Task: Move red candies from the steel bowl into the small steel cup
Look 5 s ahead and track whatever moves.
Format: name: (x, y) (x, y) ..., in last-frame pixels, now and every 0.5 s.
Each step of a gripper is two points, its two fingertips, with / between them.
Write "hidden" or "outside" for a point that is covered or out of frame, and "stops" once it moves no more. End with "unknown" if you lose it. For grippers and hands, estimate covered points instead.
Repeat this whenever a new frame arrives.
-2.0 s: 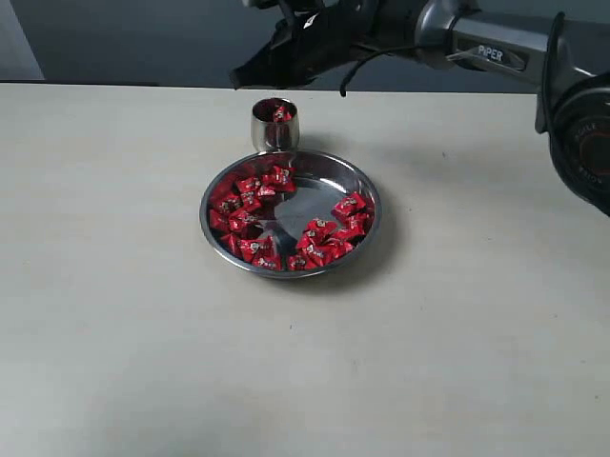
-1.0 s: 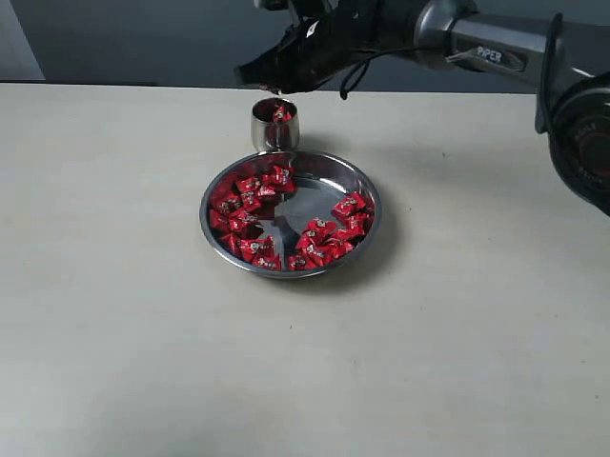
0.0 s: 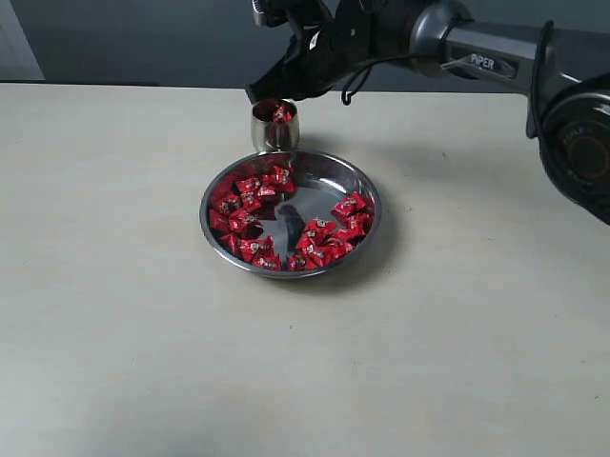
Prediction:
red wrapped candy: (319, 228) (319, 228) (319, 228) (320, 229) (315, 216) (284, 148) (271, 108) stops
robot's right gripper: (284, 90)/(284, 89) (272, 91)/(291, 84) (307, 157)/(326, 148) (293, 228)/(319, 216) (311, 231)/(316, 228) (292, 162)/(292, 162) (276, 91)/(276, 91) (275, 96)/(277, 95) (265, 112)/(288, 103) (291, 179)/(313, 168) (391, 136)/(394, 133)

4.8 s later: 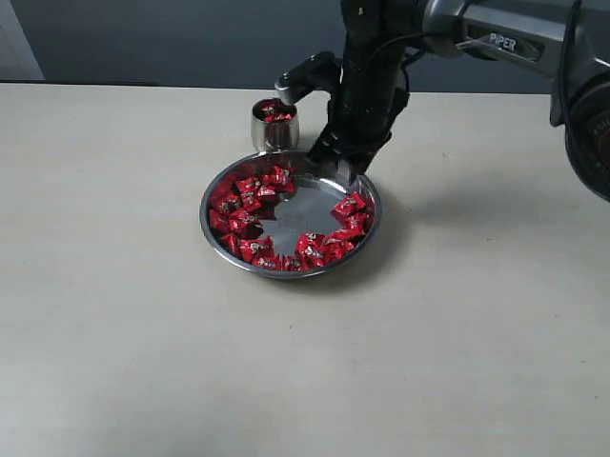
red wrapped candy: (349, 205) (349, 205) (348, 205) (347, 206) (347, 206) (348, 206) (349, 207) (343, 197) (307, 132) (286, 87) (280, 89)
robot's right gripper: (342, 183)/(354, 173) (385, 84)/(385, 84) (335, 177)/(357, 172) (335, 170)/(356, 165) (321, 184)/(342, 178) (335, 205)/(354, 193) (334, 207)/(353, 196) (336, 210)/(341, 207) (305, 123)/(306, 122) (282, 86)/(283, 86) (269, 83)/(286, 81)

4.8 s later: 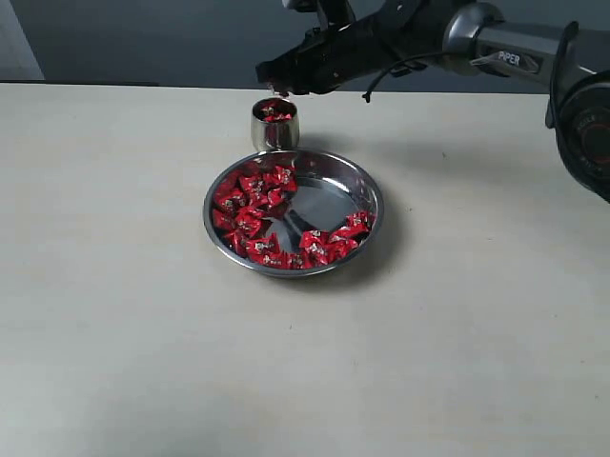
red wrapped candy: (276, 197) (276, 197) (276, 197) (276, 197) (275, 198) (278, 195) (278, 196) (277, 197) (276, 197) (271, 185) (263, 129)
robot's right gripper: (274, 82)/(281, 82) (261, 99)/(276, 97) (232, 157)/(232, 157) (251, 202)/(251, 202) (261, 180)/(261, 180) (246, 195)/(258, 188) (266, 200)/(282, 189) (266, 201)/(282, 189) (270, 203)/(282, 194) (275, 194)/(275, 194) (266, 115)/(266, 115)

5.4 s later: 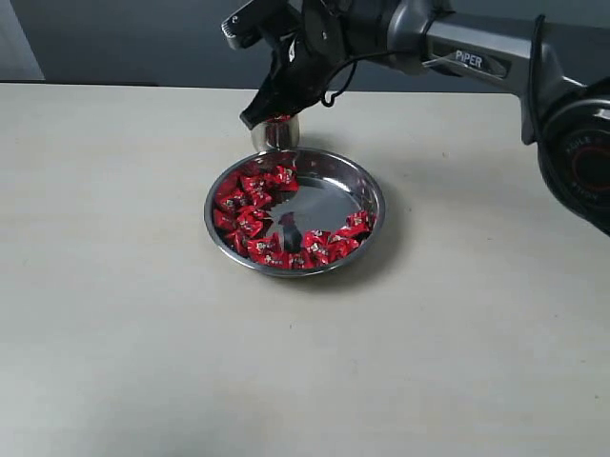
red wrapped candy: (315, 239) (315, 239) (315, 239) (315, 239) (315, 239) (315, 239) (315, 239) (315, 239) (312, 233) (306, 207) (300, 159)
robot's right gripper: (283, 105)/(283, 105) (276, 80)/(276, 80) (271, 101)/(284, 96) (270, 88)/(292, 79) (329, 147)/(349, 134) (333, 178)/(350, 167) (300, 215)/(316, 208) (308, 246)/(329, 235) (317, 242)/(322, 239) (312, 220)/(317, 217) (309, 153)/(315, 149)

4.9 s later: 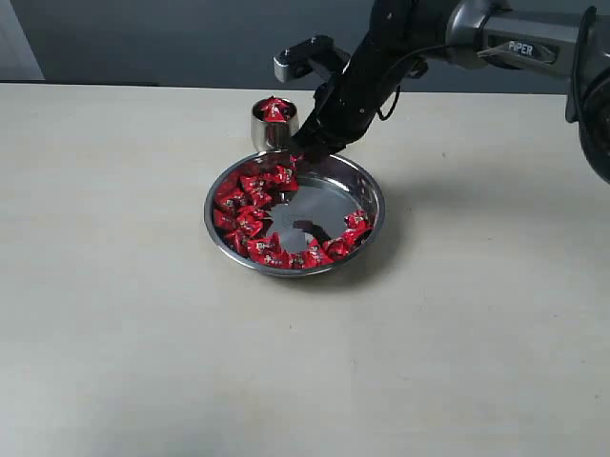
red wrapped candy: (299, 158) (309, 176) (333, 224) (336, 216) (348, 86) (315, 57) (298, 78) (288, 99) (289, 105) stops
robot's right gripper: (305, 162)/(311, 159) (311, 177)/(320, 170) (313, 204)/(332, 189) (322, 217)/(329, 211) (335, 71)/(345, 67) (309, 48)/(318, 44) (285, 92)/(291, 84) (279, 93)/(291, 79) (270, 66)/(285, 55) (296, 60)/(296, 59) (307, 117)/(307, 117)

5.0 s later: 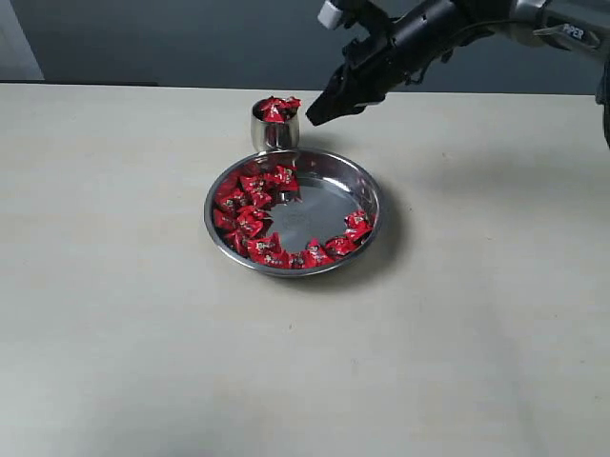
red wrapped candy: (284, 177) (284, 177) (284, 177) (284, 177) (268, 180) (260, 168) (265, 102) (289, 119) (327, 12) (281, 55) (268, 73)
robot's right gripper: (307, 117)/(307, 117) (286, 202)/(295, 184) (317, 212)/(331, 197) (274, 176)/(293, 163) (260, 181)/(271, 171) (265, 171)/(266, 170) (266, 112)/(267, 111) (277, 130)/(278, 129) (328, 12)/(329, 12) (288, 53)/(288, 53) (274, 73)/(275, 73)

